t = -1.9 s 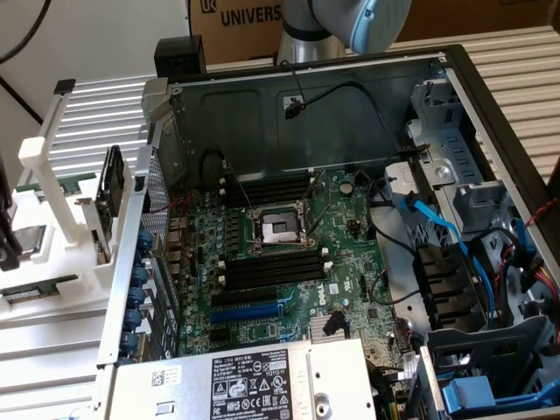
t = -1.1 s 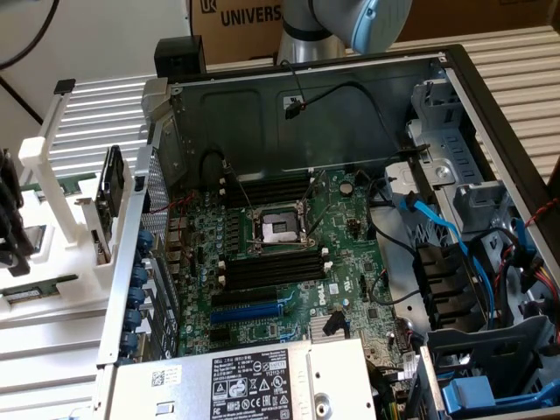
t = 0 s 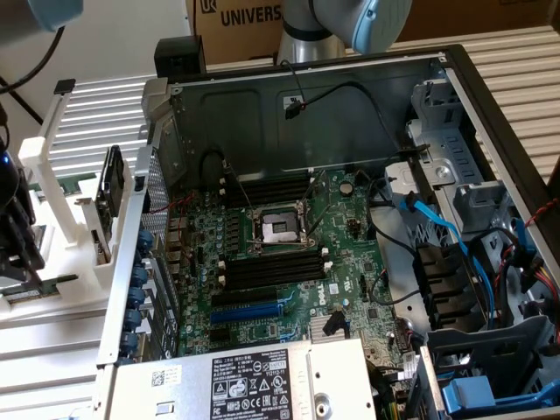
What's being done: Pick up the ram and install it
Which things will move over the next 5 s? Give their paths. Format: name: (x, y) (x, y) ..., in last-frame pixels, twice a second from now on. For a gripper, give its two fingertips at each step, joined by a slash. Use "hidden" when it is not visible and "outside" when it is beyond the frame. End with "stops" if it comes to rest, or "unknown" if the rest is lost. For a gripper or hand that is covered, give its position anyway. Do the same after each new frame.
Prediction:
black robot gripper: (32, 288)/(34, 270) (35, 294)/(38, 275) (38, 297)/(40, 279) (38, 294)/(40, 282) (39, 292)/(40, 285) (39, 291)/(40, 286) (39, 291)/(40, 286) (39, 290)/(40, 285) (39, 290)/(40, 285) (39, 289)/(40, 283) (35, 284)/(36, 278)

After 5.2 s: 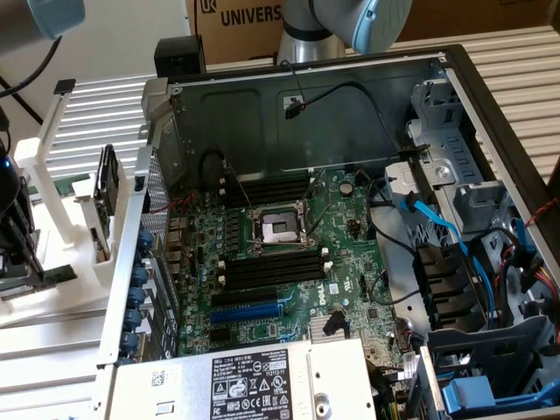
green RAM stick: (33, 283) (29, 276) (22, 267) (13, 255) (4, 240) (2, 218) (1, 197) (0, 174) (0, 146) (0, 133) (0, 123)
black robot gripper: (34, 282)/(35, 276) (30, 274)/(31, 269) (22, 265)/(23, 260) (13, 253)/(14, 248) (4, 238)/(4, 233) outside outside outside outside outside outside

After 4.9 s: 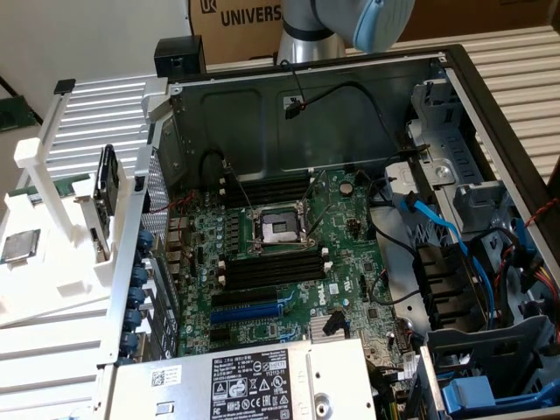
green RAM stick: (0, 123) (2, 120) (4, 117) (15, 114) (32, 112) (50, 110) (70, 108) (91, 108) (113, 107) (139, 106) (174, 104)
black robot gripper: outside outside (13, 111)/(14, 104) (24, 110)/(25, 103) (43, 108)/(44, 101) (62, 106)/(63, 99) (85, 104)/(86, 97) (107, 103)/(108, 96) (129, 101)/(130, 94) (155, 100)/(155, 93) (190, 98)/(190, 91)

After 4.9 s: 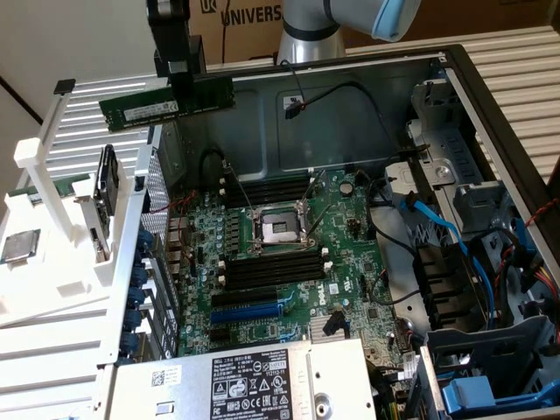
green RAM stick: (167, 104) (199, 104) (227, 109) (238, 121) (244, 132) (250, 137) (252, 139) stops
black robot gripper: (184, 98)/(184, 91) (217, 99)/(217, 92) (244, 104)/(244, 97) (255, 116)/(255, 109) (260, 128)/(260, 121) (266, 134)/(266, 127) (269, 136)/(269, 129) stops

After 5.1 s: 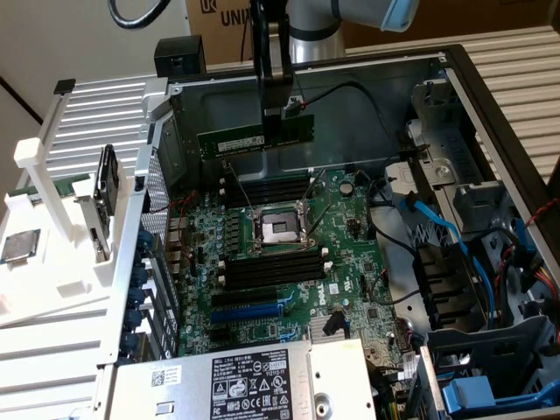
green RAM stick: (256, 137) (257, 141) (259, 145) (261, 148) (262, 150) (263, 152) (264, 154) (265, 158) (267, 164) (268, 169) (270, 175)
black robot gripper: (272, 135)/(272, 128) (274, 139)/(274, 132) (275, 142)/(275, 135) (276, 146)/(276, 139) (277, 148)/(277, 141) (278, 150)/(278, 143) (279, 152)/(279, 145) (280, 156)/(280, 150) (281, 162)/(281, 155) (283, 167)/(283, 161) (284, 173)/(284, 167)

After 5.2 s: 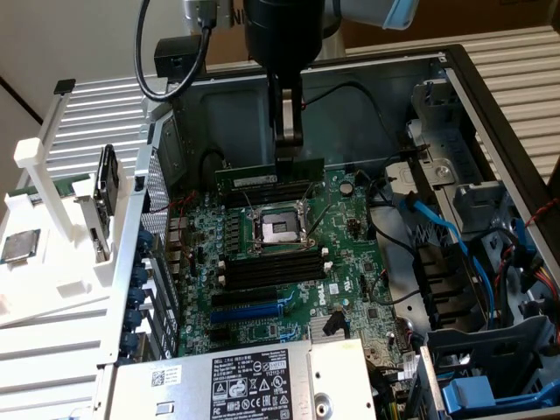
green RAM stick: (270, 177) (271, 177) (272, 179) (272, 183) (272, 186) (272, 190) (273, 194) (273, 200) (275, 207) (276, 214) (277, 219)
black robot gripper: (284, 175)/(284, 169) (285, 176)/(285, 170) (286, 178)/(286, 172) (286, 182)/(286, 176) (286, 185)/(286, 179) (286, 189)/(286, 183) (287, 193)/(287, 187) (288, 199)/(288, 193) (289, 206)/(289, 199) (290, 213)/(290, 207) (291, 218)/(291, 212)

